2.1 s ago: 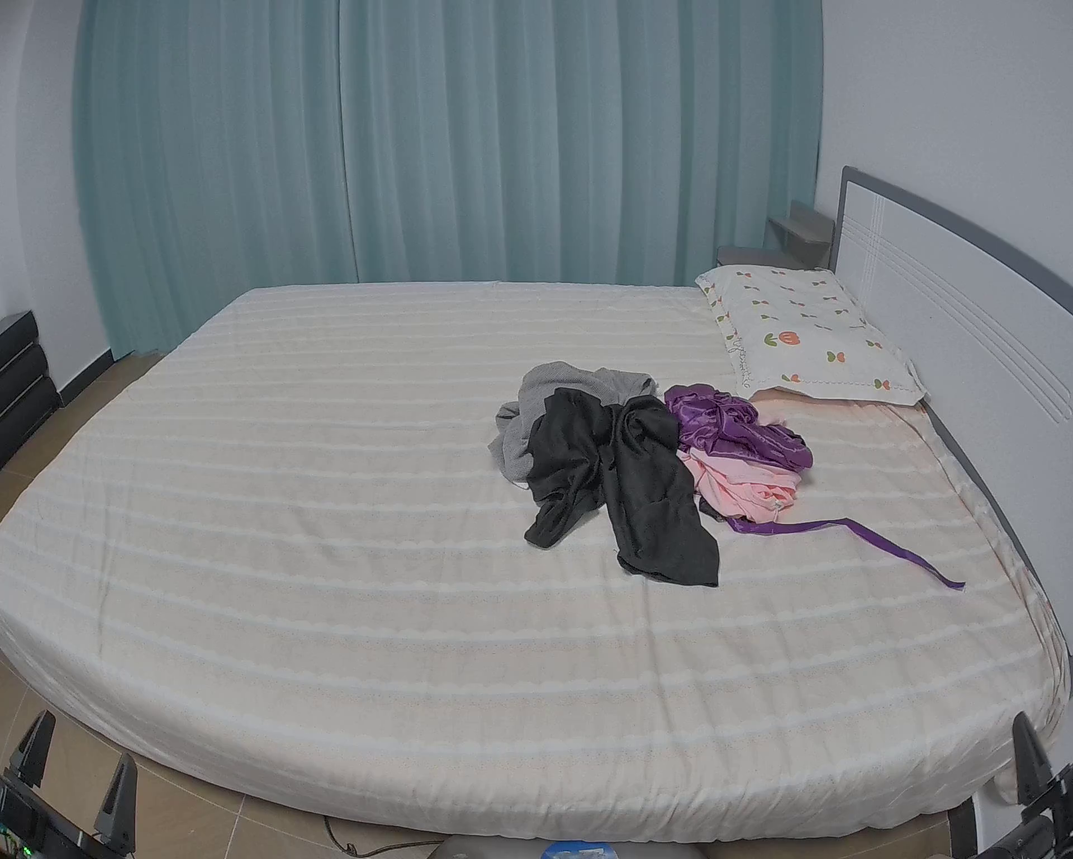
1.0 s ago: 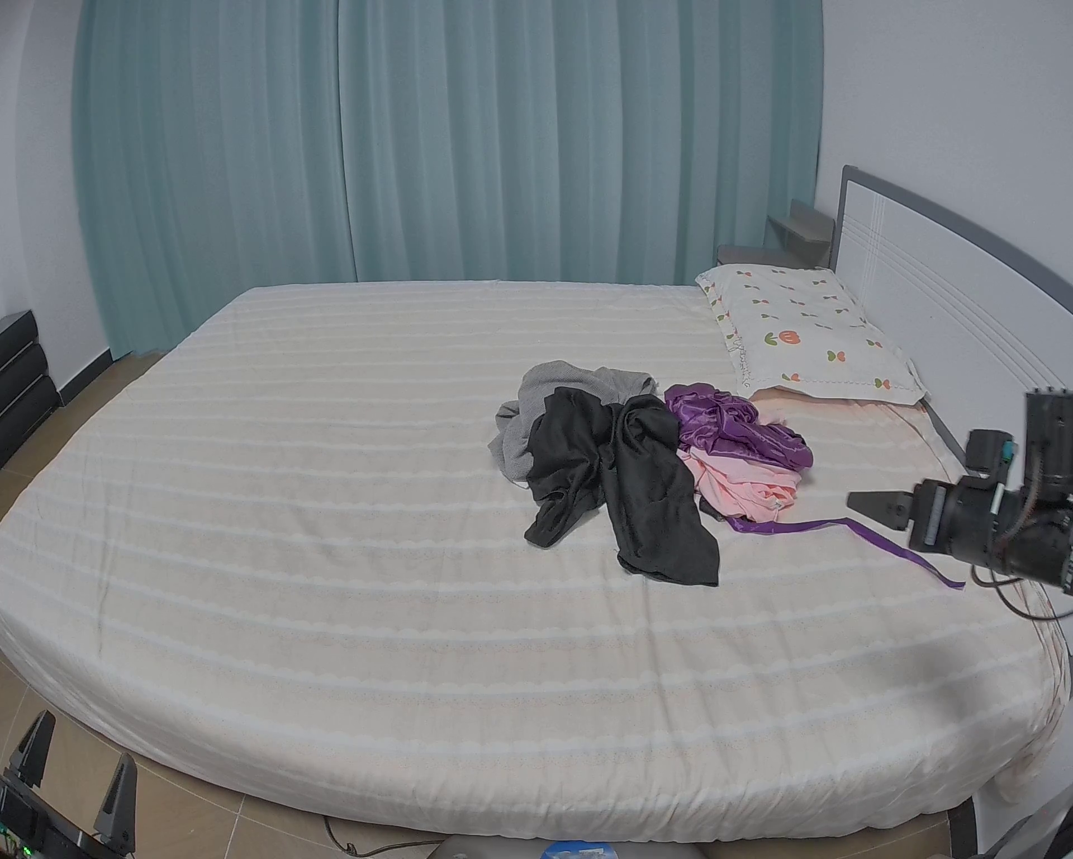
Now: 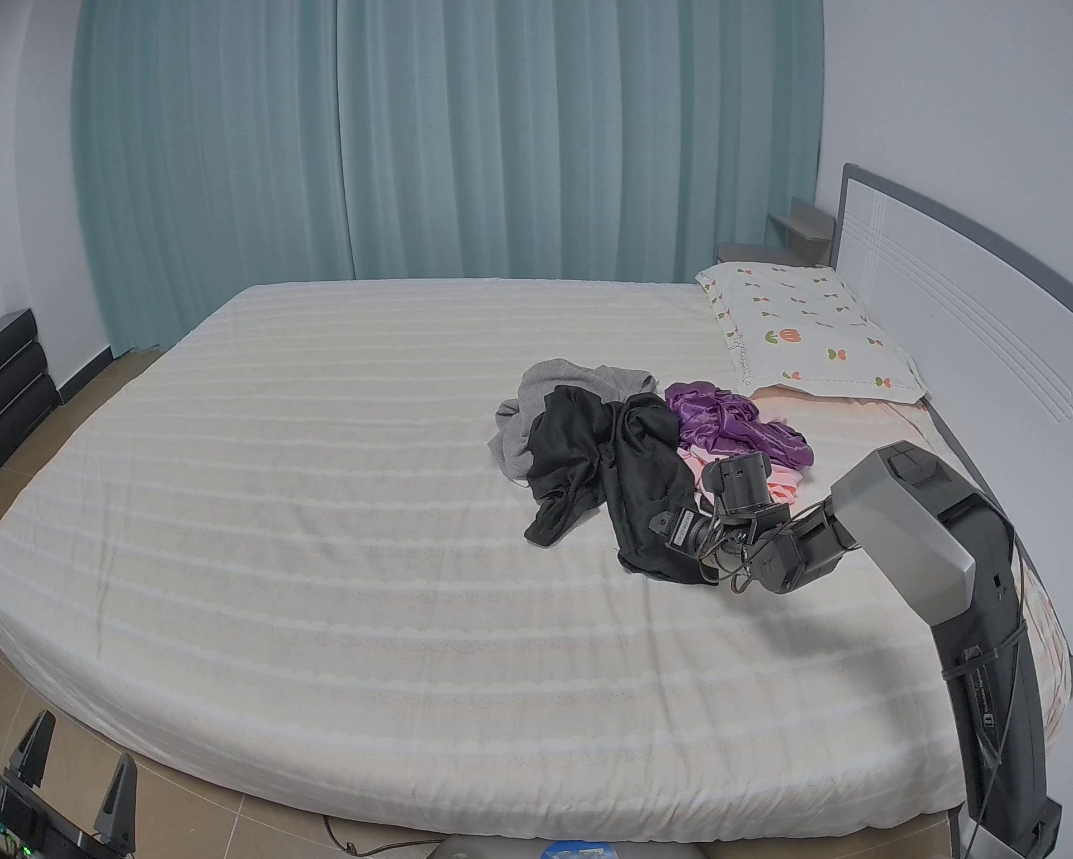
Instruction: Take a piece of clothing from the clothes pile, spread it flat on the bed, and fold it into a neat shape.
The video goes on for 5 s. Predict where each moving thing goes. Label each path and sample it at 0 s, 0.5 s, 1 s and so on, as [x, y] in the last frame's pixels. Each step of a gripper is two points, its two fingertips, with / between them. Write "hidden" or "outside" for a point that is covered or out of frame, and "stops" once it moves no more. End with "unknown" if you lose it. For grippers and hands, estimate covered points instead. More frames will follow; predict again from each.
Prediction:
black T-shirt: [620, 478] [620, 478] [620, 478] [622, 481] [635, 488] [657, 503] [673, 507] [681, 494] [689, 483] [693, 478] [697, 475]
robot's left gripper: [53, 715]/[129, 757] [53, 715]/[129, 757] [53, 715]/[129, 757] [53, 715]/[129, 757] [53, 715]/[129, 757] [52, 714]/[129, 757] [19, 625]/[84, 683] [183, 639]/[255, 681] [309, 645]/[385, 678] [411, 628]/[489, 651] [479, 589]/[554, 606]
robot's right gripper: [658, 524]/[716, 550] [670, 534]/[726, 558] [681, 549]/[687, 551] [694, 551]/[697, 553] [714, 541]/[717, 544] [730, 449]/[732, 453] [746, 403]/[749, 407] [755, 355]/[757, 359] [762, 322]/[764, 327] [759, 312]/[761, 317] [764, 307]/[765, 312]

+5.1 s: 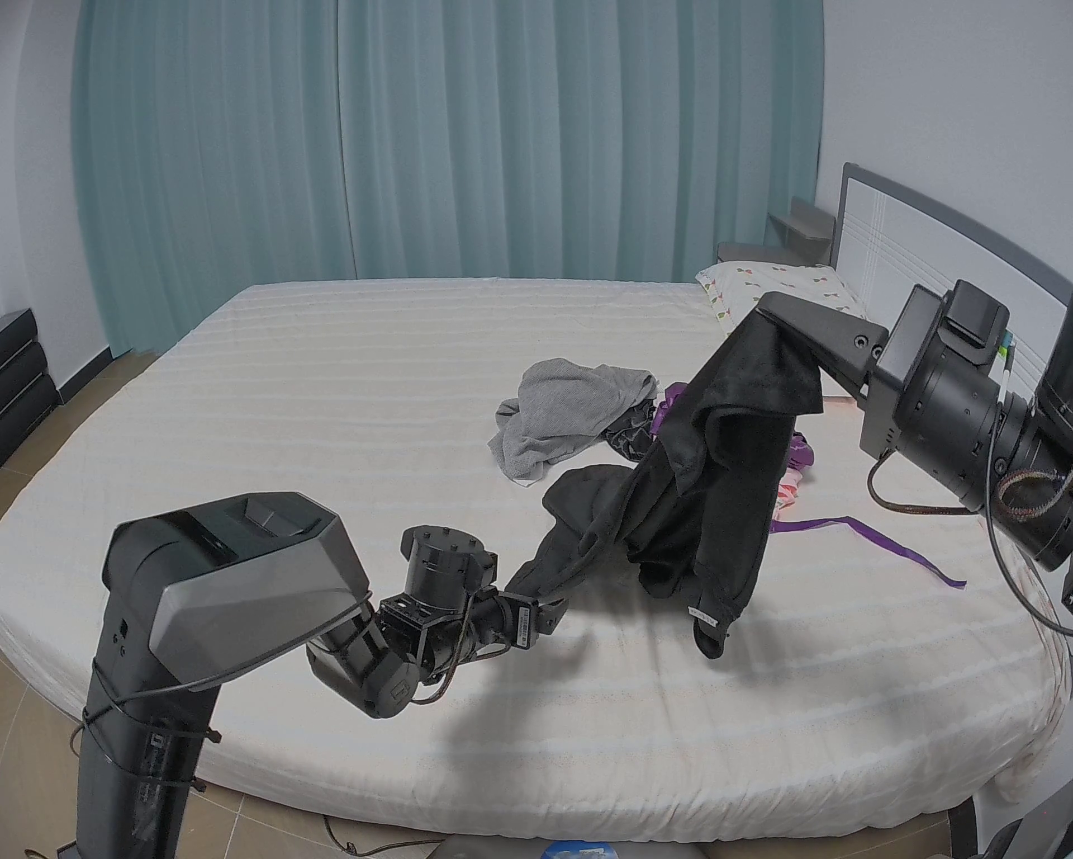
black T-shirt: [697, 475] [703, 476] [692, 500] [666, 512] [644, 497] [595, 569] [582, 588] [579, 582] [580, 567] [594, 561] [608, 555]
robot's left gripper: [486, 585]/[560, 602] [522, 577]/[581, 588] [526, 580]/[530, 580] [456, 501]/[461, 500] [381, 429]/[385, 425] [406, 526]/[410, 523] [414, 574]/[418, 571] [416, 583]/[420, 580] [407, 567]/[411, 563] [400, 546]/[403, 542] [390, 521]/[393, 516]
robot's right gripper: [766, 304]/[767, 309] [780, 302]/[781, 308] [795, 317]/[797, 322] [768, 317]/[770, 321] [781, 298]/[783, 302] [722, 464]/[724, 467] [714, 502]/[716, 505] [712, 506]/[714, 509] [710, 501]/[713, 504] [711, 499]/[714, 502] [720, 470]/[722, 474]

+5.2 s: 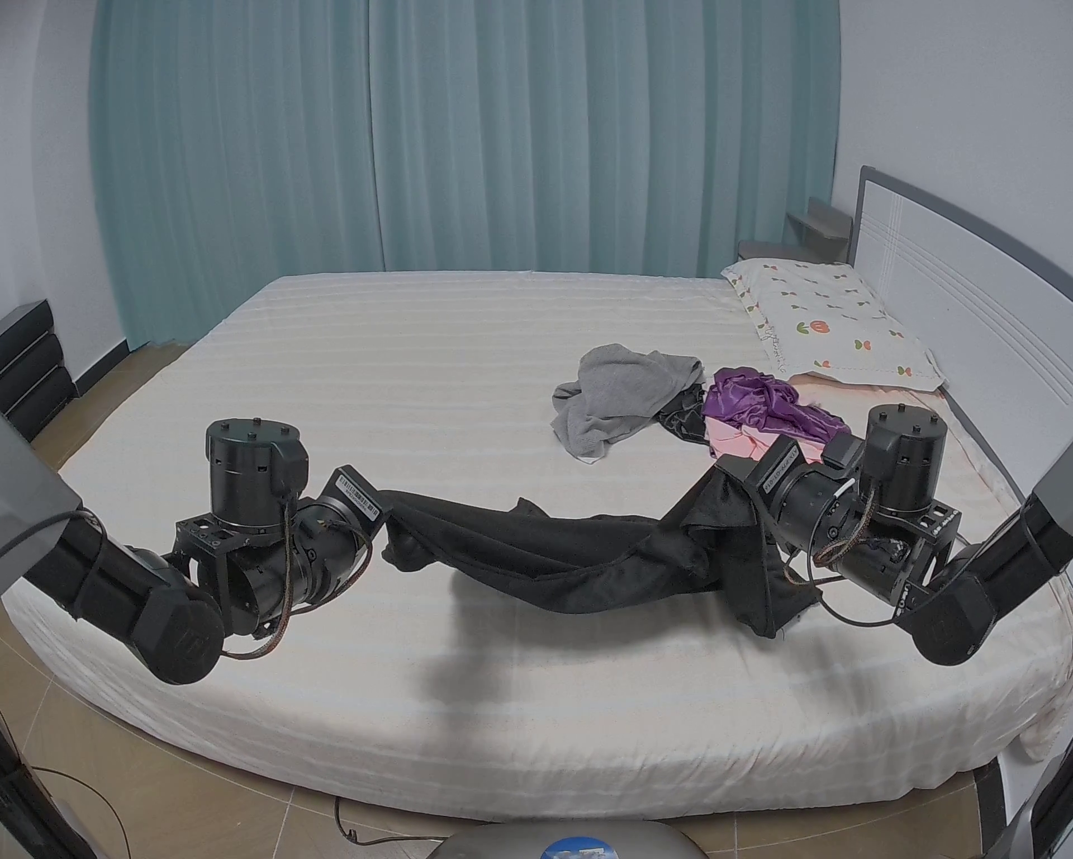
black T-shirt: [614, 552] [628, 560] [634, 566] [632, 571] [626, 576] [619, 580] [619, 572] [606, 496] [592, 485] [586, 549] [574, 613]
robot's left gripper: [385, 512]/[388, 508] [382, 515]/[385, 510] [381, 518]/[384, 514] [381, 524]/[384, 520] [373, 545]/[376, 541] [363, 579]/[366, 575] [313, 569]/[316, 565] [263, 412]/[266, 407] [309, 361]/[312, 356] [364, 390]/[367, 386] [407, 465]/[410, 462]
robot's right gripper: [722, 464]/[724, 468] [725, 457]/[727, 460] [725, 458]/[727, 462] [722, 462]/[725, 466] [723, 481]/[726, 484] [745, 523]/[747, 526] [829, 470]/[830, 473] [939, 245]/[939, 250] [855, 182]/[857, 187] [783, 262]/[786, 266] [743, 371]/[746, 374]

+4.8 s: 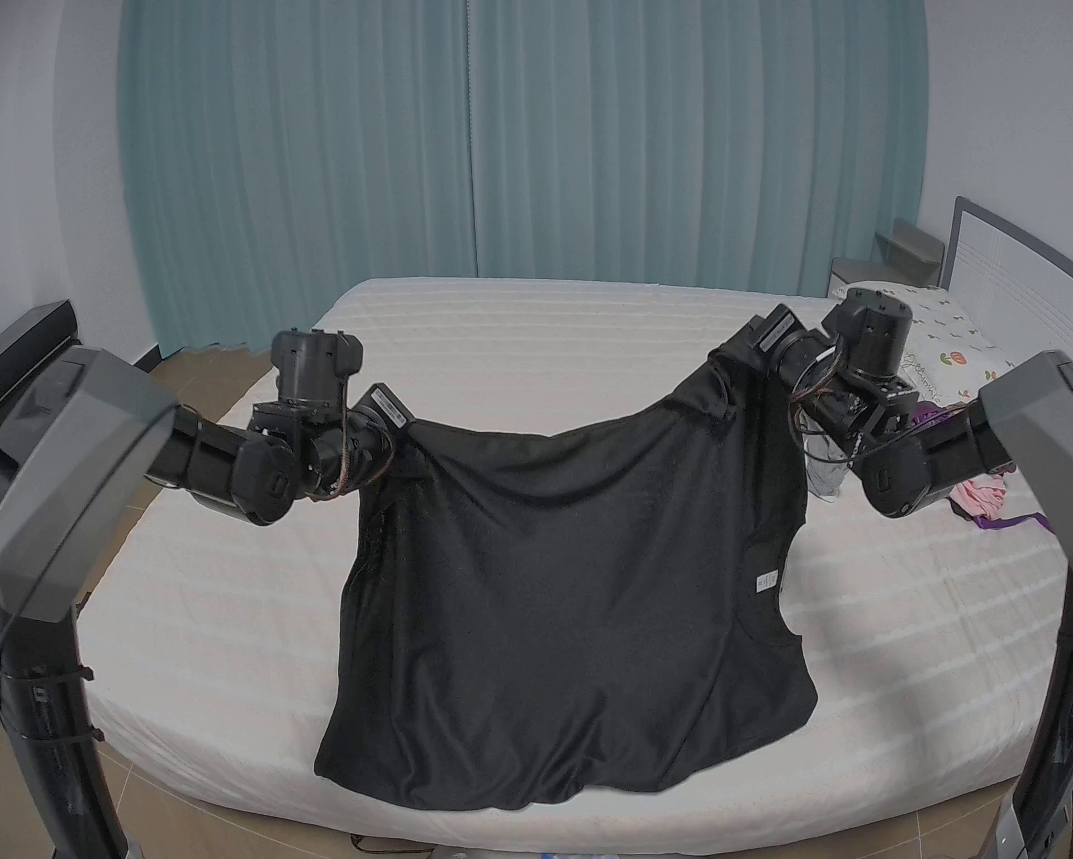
black T-shirt: [578, 597] [568, 638] [568, 646] [567, 654] [567, 654] [567, 654] [564, 627] [562, 610] [554, 609] stops
robot's left gripper: [392, 433]/[395, 430] [413, 500]/[416, 497] [375, 524]/[421, 476] [352, 525]/[395, 476] [341, 612]/[384, 560] [326, 641]/[366, 583] [323, 667]/[364, 610] [327, 668]/[365, 608] [322, 677]/[362, 616] [288, 721]/[337, 672] [298, 719]/[357, 683]
robot's right gripper: [756, 327]/[759, 330] [735, 417]/[738, 419] [706, 431]/[749, 469] [714, 442]/[757, 478] [727, 507]/[769, 546] [758, 567]/[800, 609] [763, 594]/[805, 636] [760, 596]/[803, 638] [754, 602]/[799, 643] stops

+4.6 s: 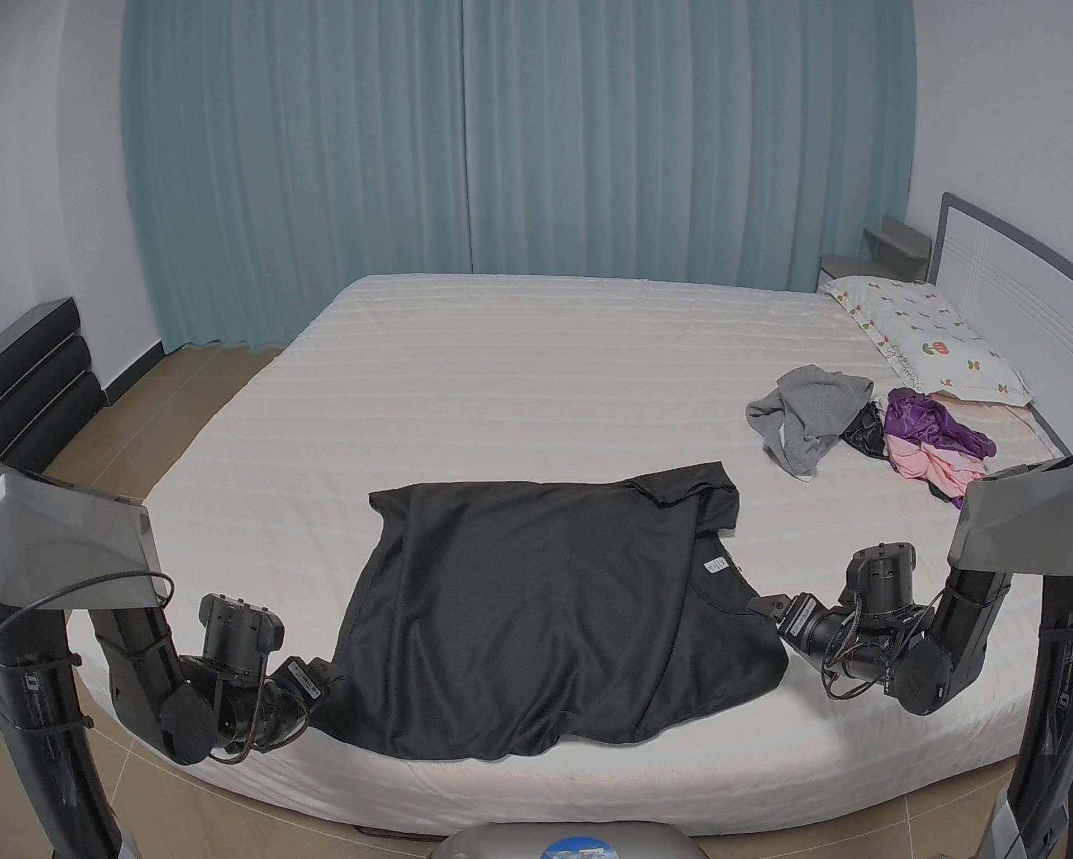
black T-shirt: [548, 611] [548, 611] [548, 611] [547, 607] [545, 596] [542, 588] stops
robot's left gripper: [290, 723]/[340, 675] [301, 720]/[353, 690] [323, 704]/[326, 702] [306, 686]/[309, 683] [295, 658]/[298, 655] [284, 635]/[286, 631] [286, 644]/[288, 640] stops
robot's right gripper: [752, 606]/[797, 647] [751, 607]/[796, 648] [740, 617]/[788, 653] [728, 632]/[769, 654] [744, 587]/[747, 589] [720, 523]/[724, 526] [687, 509]/[720, 530] [696, 554]/[749, 581] [672, 630]/[732, 636] [663, 628]/[709, 630] [713, 631]/[716, 631]

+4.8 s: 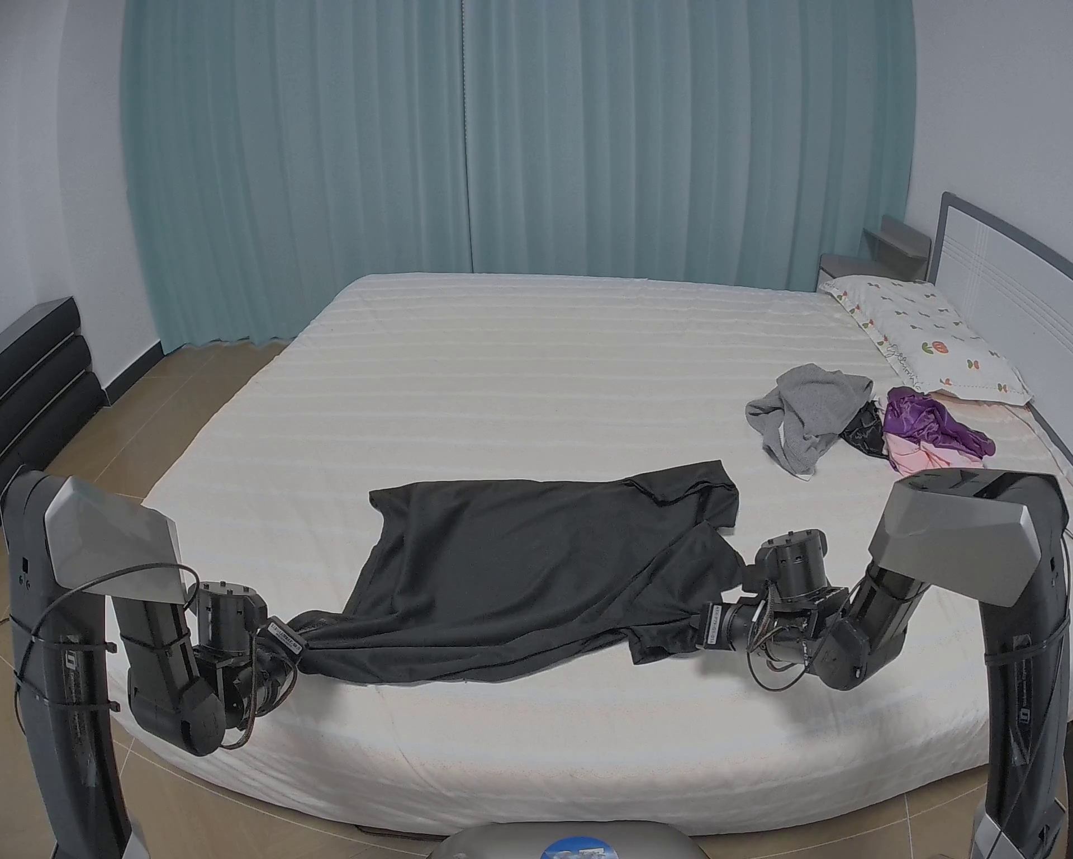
black T-shirt: [538, 574] [546, 590] [554, 606] [560, 619] [560, 619] [561, 620] [560, 622] [558, 624] [561, 626] [575, 632] [577, 645]
robot's left gripper: [289, 651]/[291, 647] [279, 654]/[281, 651] [282, 683]/[285, 680] [291, 696]/[294, 694] [291, 699]/[295, 697] [288, 709]/[291, 707] [269, 724]/[309, 704] [258, 692]/[312, 652] [267, 680]/[314, 633] [269, 681]/[317, 634] [281, 690]/[332, 645]
robot's right gripper: [696, 620]/[699, 621] [747, 656]/[750, 656] [787, 728]/[791, 728] [740, 705]/[800, 709] [762, 703]/[784, 707] [802, 714]/[805, 715] [782, 712]/[820, 719] [771, 662]/[821, 683] [760, 657]/[809, 680] stops

